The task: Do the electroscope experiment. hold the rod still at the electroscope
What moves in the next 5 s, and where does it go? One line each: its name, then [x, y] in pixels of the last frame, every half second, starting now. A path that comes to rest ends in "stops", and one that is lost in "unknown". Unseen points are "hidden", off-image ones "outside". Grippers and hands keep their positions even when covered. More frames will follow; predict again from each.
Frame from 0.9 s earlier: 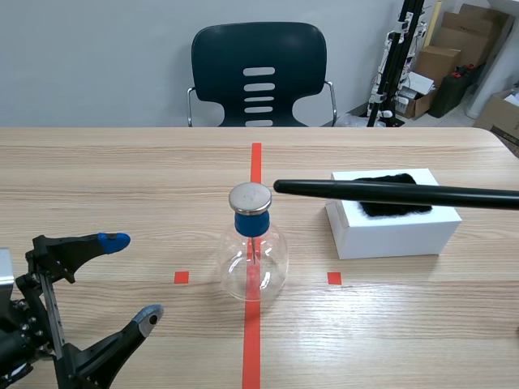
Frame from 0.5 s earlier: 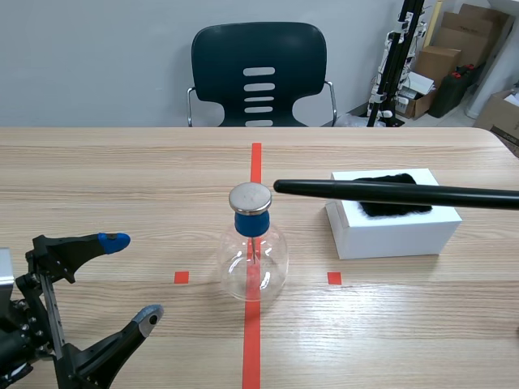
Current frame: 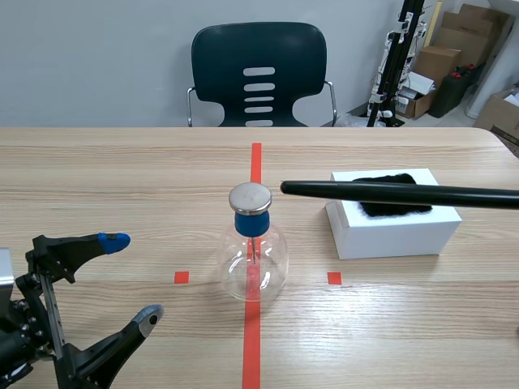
black rod: [409, 194] [457, 137] [496, 81] [482, 49] [415, 72] [385, 107] [361, 135] stops

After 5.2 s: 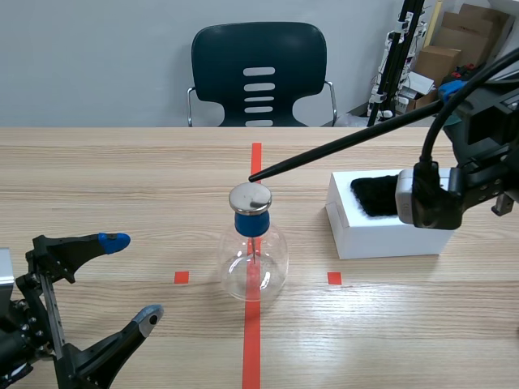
black rod: [359, 137] [359, 137] [359, 137] [358, 138] [359, 137] [376, 137] [397, 174] [396, 251] [395, 287] stops

